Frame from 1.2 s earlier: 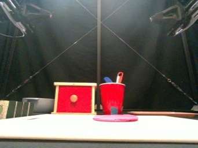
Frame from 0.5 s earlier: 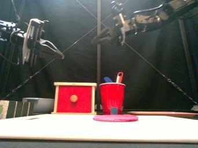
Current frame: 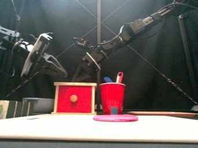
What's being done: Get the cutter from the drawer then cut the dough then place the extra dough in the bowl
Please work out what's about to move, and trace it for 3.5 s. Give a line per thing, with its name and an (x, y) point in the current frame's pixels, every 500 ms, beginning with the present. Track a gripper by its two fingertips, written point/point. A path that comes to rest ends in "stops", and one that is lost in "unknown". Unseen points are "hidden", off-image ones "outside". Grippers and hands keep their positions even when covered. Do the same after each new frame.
robot's left gripper: (63, 74)/(63, 74) (59, 91)/(71, 79) (62, 98)/(76, 86) (61, 103)/(75, 92) (63, 101)/(76, 90) (66, 98)/(76, 91) (64, 97)/(73, 89) (60, 97)/(71, 88)

